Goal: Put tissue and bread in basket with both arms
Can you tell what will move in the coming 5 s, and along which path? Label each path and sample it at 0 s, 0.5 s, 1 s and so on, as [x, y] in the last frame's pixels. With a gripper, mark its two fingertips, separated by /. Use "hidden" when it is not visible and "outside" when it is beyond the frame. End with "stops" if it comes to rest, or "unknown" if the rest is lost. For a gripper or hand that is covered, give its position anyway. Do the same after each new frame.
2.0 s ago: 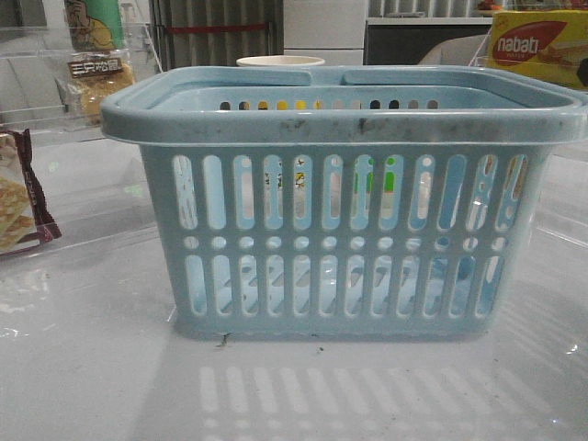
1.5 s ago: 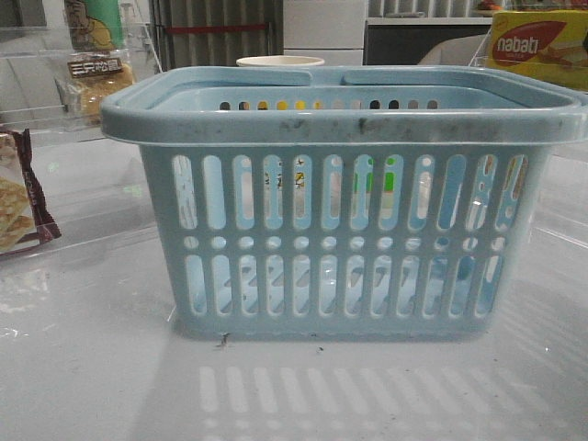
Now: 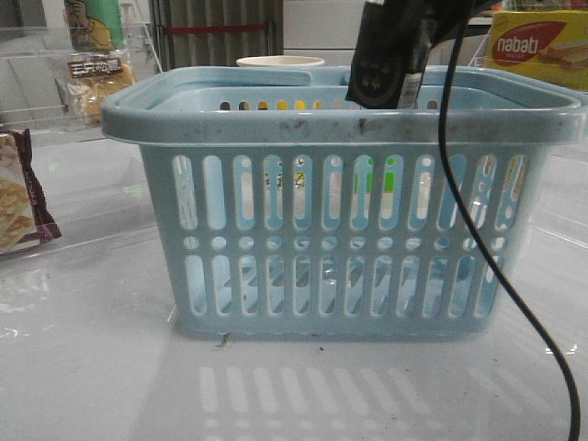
black tissue pack: [389, 58] [391, 159] [394, 261] [394, 281] stops
bread in clear wrapper: [96, 86] [96, 86] [96, 86] [96, 86] [96, 86] [96, 86] [96, 86] [98, 85] [101, 81] [95, 64] [105, 4]
left gripper: outside outside outside outside outside outside [74, 68]/[14, 50] [111, 93]/[56, 92] [105, 93]/[74, 92] [92, 83]/[68, 81] outside

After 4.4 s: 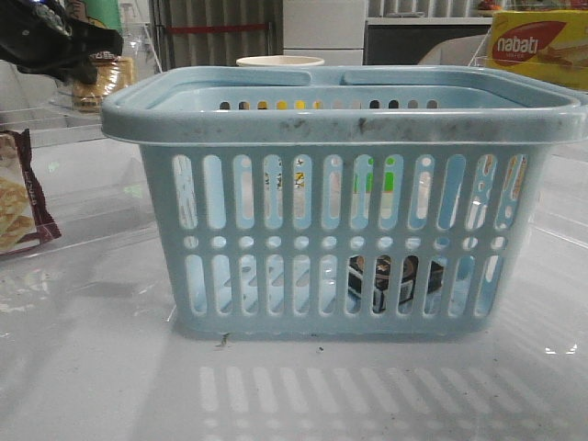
bread in clear wrapper: [97, 78] [87, 4] [192, 15] [276, 64] [271, 196] [264, 236] stops
left gripper: [92, 83]/[68, 81] outside outside [264, 54]/[241, 51] [291, 128]/[256, 124] [285, 69]/[233, 55] outside outside outside outside outside

